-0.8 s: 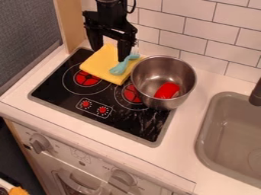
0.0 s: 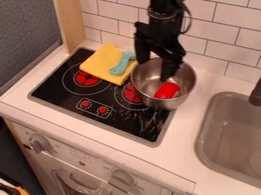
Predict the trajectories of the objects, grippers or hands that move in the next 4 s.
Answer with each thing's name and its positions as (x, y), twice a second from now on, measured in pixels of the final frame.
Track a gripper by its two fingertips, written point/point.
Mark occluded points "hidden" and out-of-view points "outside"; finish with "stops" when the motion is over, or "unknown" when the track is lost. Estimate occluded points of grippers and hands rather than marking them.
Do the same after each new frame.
red and white toy sushi: (167, 92) (167, 92) (166, 92) (160, 89) (122, 72) (81, 58) (68, 69) (65, 74) (62, 79)
black robot gripper: (142, 63)/(164, 81) (157, 77)/(177, 93) (163, 84)/(178, 97) (159, 82)/(173, 93) (122, 63)/(136, 73) (82, 49)/(97, 58) (68, 60)/(83, 69) (64, 66)/(81, 74) (60, 72)/(79, 80)

